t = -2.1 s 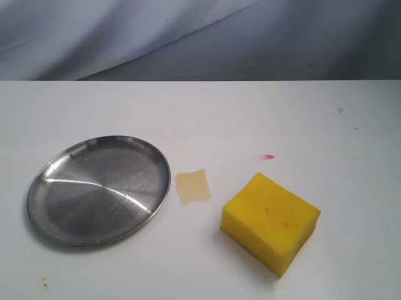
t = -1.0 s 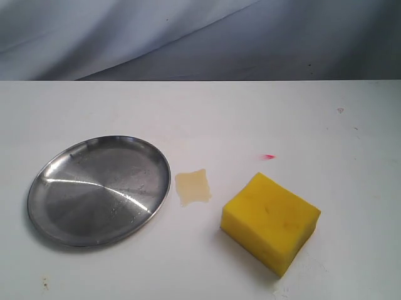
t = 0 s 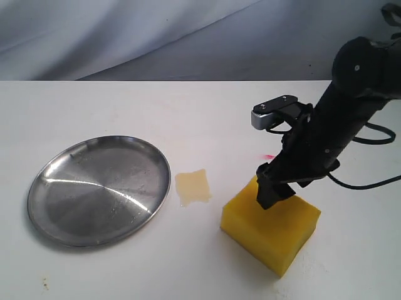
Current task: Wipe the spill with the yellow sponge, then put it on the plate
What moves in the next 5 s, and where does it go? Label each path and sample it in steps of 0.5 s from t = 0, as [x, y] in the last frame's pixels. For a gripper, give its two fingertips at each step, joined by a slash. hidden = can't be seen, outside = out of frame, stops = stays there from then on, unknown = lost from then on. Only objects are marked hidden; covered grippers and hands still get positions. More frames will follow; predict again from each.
yellow sponge: [270, 223] [267, 224] [249, 225] [211, 214] [208, 182] [213, 164] [213, 181] [219, 211] [212, 192] [212, 161] [227, 189]
robot's right gripper: [261, 204]/[295, 184] [266, 225]/[284, 218] [243, 227]/[253, 221] [211, 211]/[220, 206] [206, 178]/[214, 173] [215, 153]/[222, 149] [210, 171]/[216, 168] [221, 217]/[228, 213] [202, 185]/[208, 182] [219, 150]/[225, 149] [216, 168]/[222, 166]

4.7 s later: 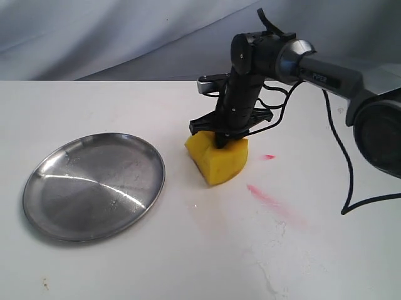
yellow sponge: [217, 156] [233, 211] [225, 204] [220, 166] [240, 128] [158, 135] [95, 167] [85, 187] [85, 191] stops
robot's right gripper: [218, 151]/[224, 150] [228, 199]/[234, 196] [230, 210]/[236, 207] [216, 148]/[221, 146] [252, 96]/[258, 94] [162, 135]/[169, 134] [80, 151]/[88, 152] [75, 165]/[117, 165] [174, 140]/[175, 140] [266, 182]/[266, 182] [346, 179]/[346, 179]

